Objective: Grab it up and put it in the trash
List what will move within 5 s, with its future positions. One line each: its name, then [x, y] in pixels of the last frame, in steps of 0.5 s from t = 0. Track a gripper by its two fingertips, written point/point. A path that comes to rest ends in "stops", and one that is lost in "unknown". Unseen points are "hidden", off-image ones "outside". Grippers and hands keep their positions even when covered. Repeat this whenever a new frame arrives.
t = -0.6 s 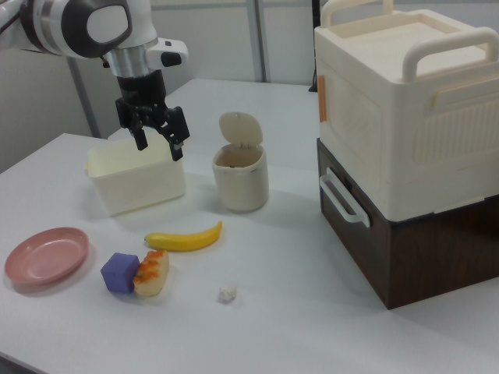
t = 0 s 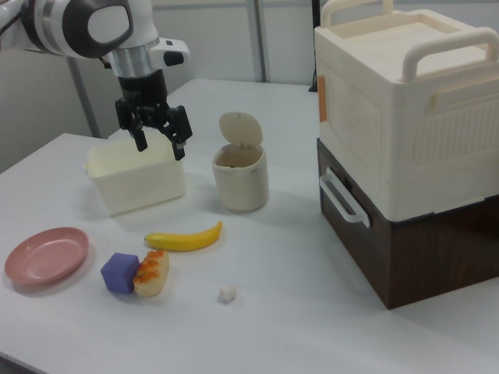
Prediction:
gripper: [181, 159]/[146, 151] [181, 159]/[146, 151] [181, 159]/[146, 151] [182, 159]/[147, 152] [182, 160]/[148, 152] [185, 167]/[150, 158] [185, 167]/[150, 158] [190, 176]/[156, 164] [203, 234]/[170, 215] [232, 275]/[202, 258] [243, 286]/[212, 271]

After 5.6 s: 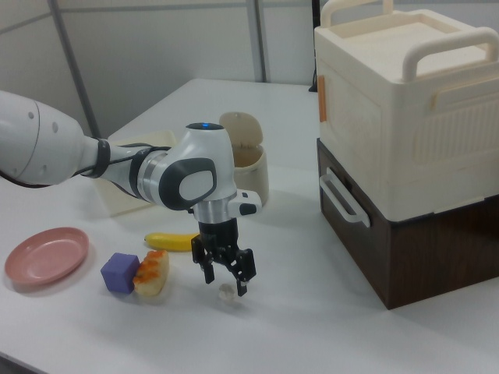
crumpled white paper ball: [227, 293] [227, 288] [223, 234] [218, 182] [207, 157] [214, 138] [228, 125] hidden hidden hidden hidden
gripper: [243, 296]/[213, 285] [237, 301]/[222, 296] [236, 261]/[228, 259] [221, 186]/[215, 184] [202, 159]/[197, 156] [213, 146]/[209, 142] [229, 136]/[227, 131] [228, 143]/[223, 132] [225, 137]/[212, 119] [197, 138]/[175, 125] [174, 140]/[147, 128]

